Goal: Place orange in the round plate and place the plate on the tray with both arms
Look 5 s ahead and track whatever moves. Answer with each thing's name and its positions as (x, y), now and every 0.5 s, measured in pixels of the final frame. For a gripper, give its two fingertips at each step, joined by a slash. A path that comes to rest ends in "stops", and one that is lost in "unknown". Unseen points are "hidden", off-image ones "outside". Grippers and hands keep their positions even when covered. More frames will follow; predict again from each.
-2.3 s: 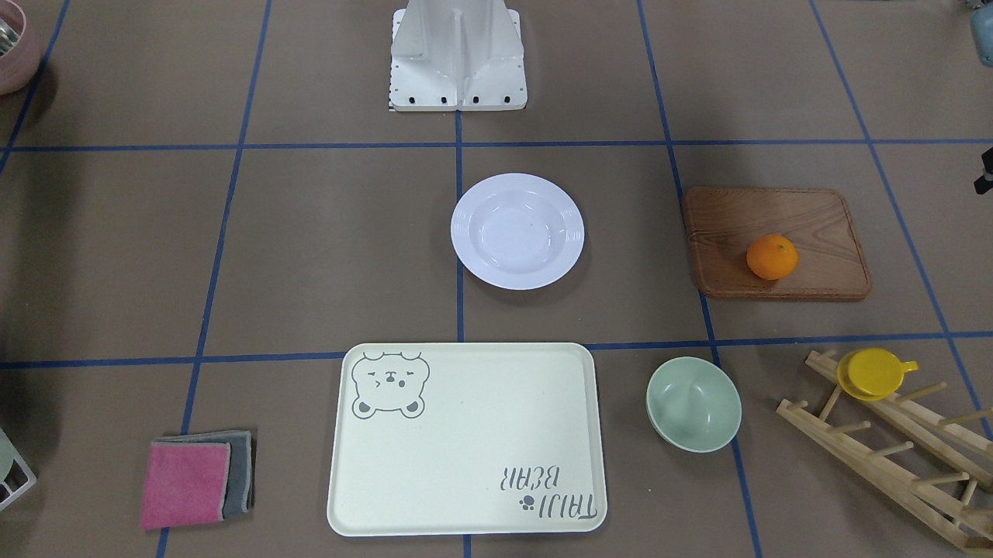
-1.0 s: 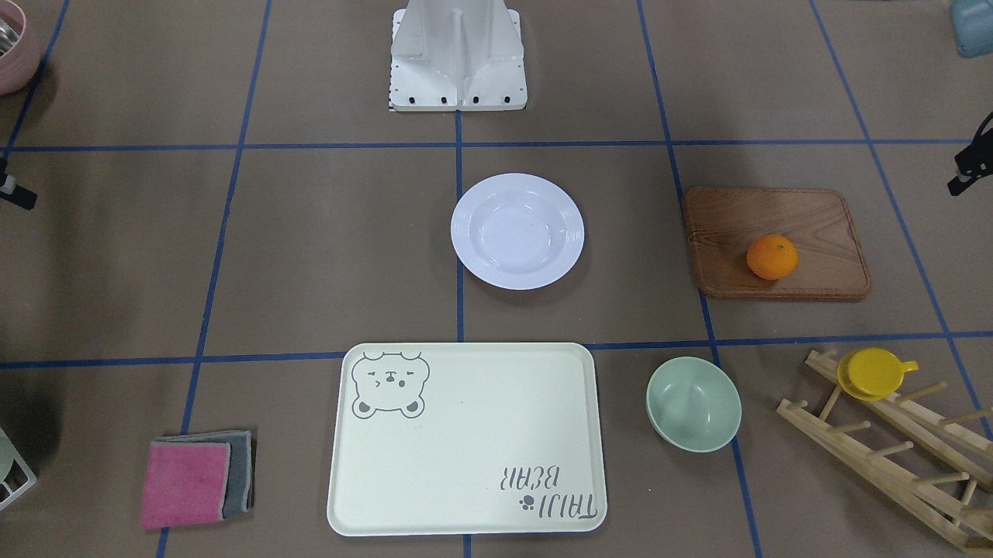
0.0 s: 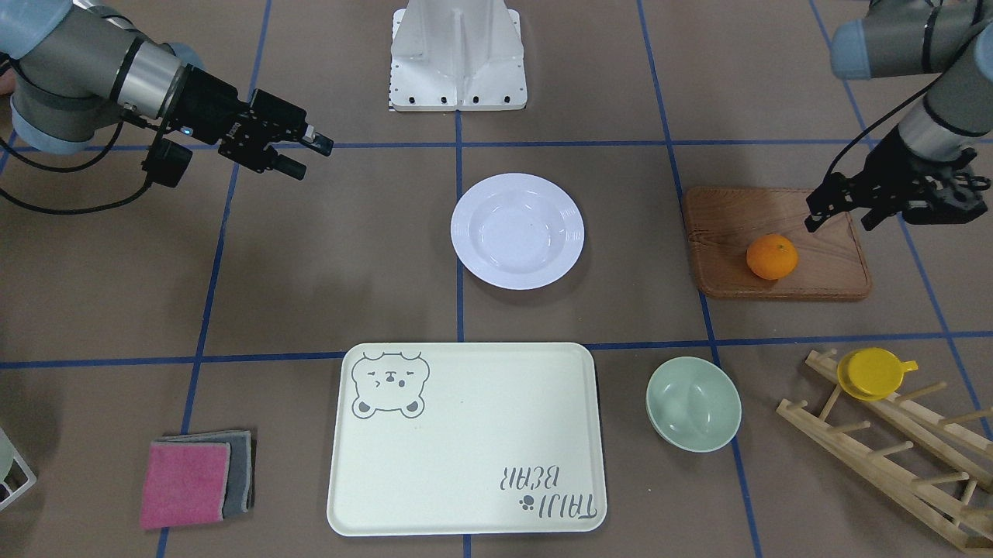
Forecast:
orange: (771, 257) (771, 257) (771, 257) (771, 259) (755, 261) (739, 262) (708, 261) (626, 251) (566, 238) (542, 227) (539, 228)
robot's left gripper: (867, 226)/(814, 226) (824, 242)/(772, 245) (807, 257)/(758, 260) (799, 258)/(751, 262) (797, 257)/(750, 261) (783, 256)/(744, 259) (719, 261)/(680, 266) (620, 248)/(580, 254) (573, 231)/(534, 235) (568, 223)/(522, 227) (578, 217)/(529, 220)
robot's right gripper: (325, 150)/(300, 174) (380, 142)/(356, 167) (392, 139)/(368, 164) (393, 138)/(369, 163) (393, 138)/(369, 163) (395, 140)/(371, 165) (420, 161)/(399, 188) (432, 189)/(409, 212) (446, 191)/(421, 212) (451, 189)/(426, 210) (466, 190)/(439, 210)

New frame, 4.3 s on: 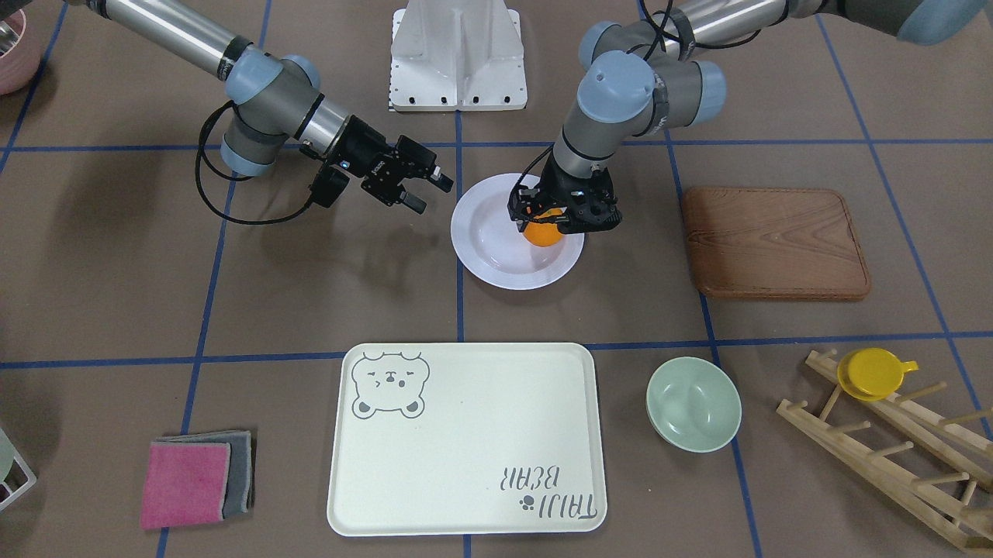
orange: (543, 226) (540, 228) (537, 230) (534, 231) (541, 232) (548, 232) (554, 234) (560, 236) (558, 251) (530, 320) (502, 388)
white round plate: (517, 231) (517, 231) (517, 231) (517, 231) (524, 231) (531, 231) (536, 231) (540, 231) (536, 242) (511, 307) (486, 372)
robot's left gripper: (565, 224)/(525, 228) (572, 220)/(523, 223) (603, 216)/(553, 218) (628, 216)/(577, 217) (629, 216)/(579, 217) (633, 217)/(583, 219) (694, 218)/(642, 215) (734, 219)/(681, 213) (743, 220)/(689, 215) (805, 234)/(749, 225) (829, 242)/(771, 232)
robot's right gripper: (449, 189)/(424, 210) (462, 190)/(436, 210) (466, 193)/(439, 213) (478, 198)/(450, 217) (485, 201)/(457, 220) (489, 205)/(473, 216) (488, 205)/(483, 209) (487, 206)/(485, 206) (498, 211)/(497, 211) (459, 293)/(458, 294) (440, 344)/(440, 344)

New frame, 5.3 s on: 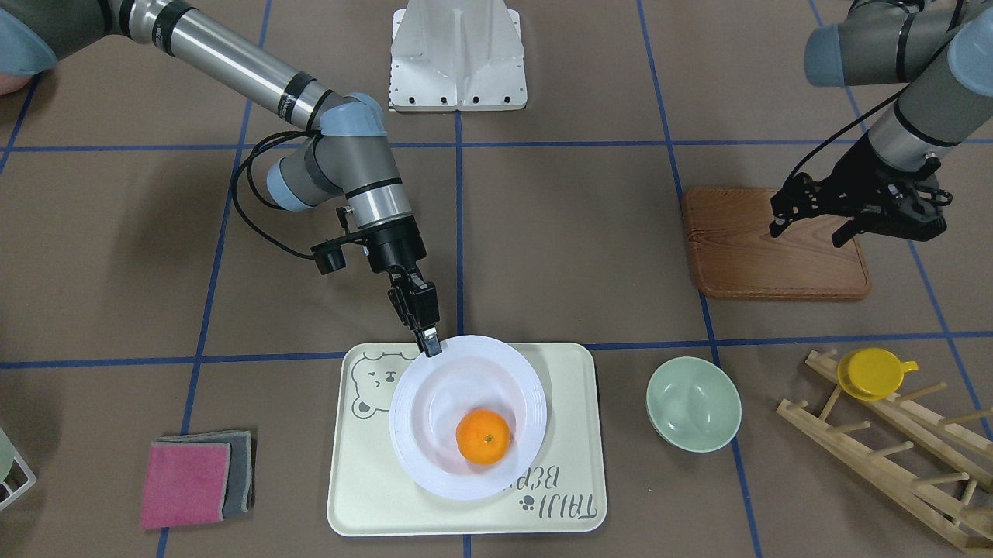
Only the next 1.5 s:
robot's left gripper: (832, 242)/(774, 233) (835, 244)/(777, 234) (896, 253)/(834, 240) outside/(950, 237)
robot's right gripper: (431, 356)/(429, 356) (425, 324)/(387, 322) (256, 264)/(196, 281) (19, 281)/outside

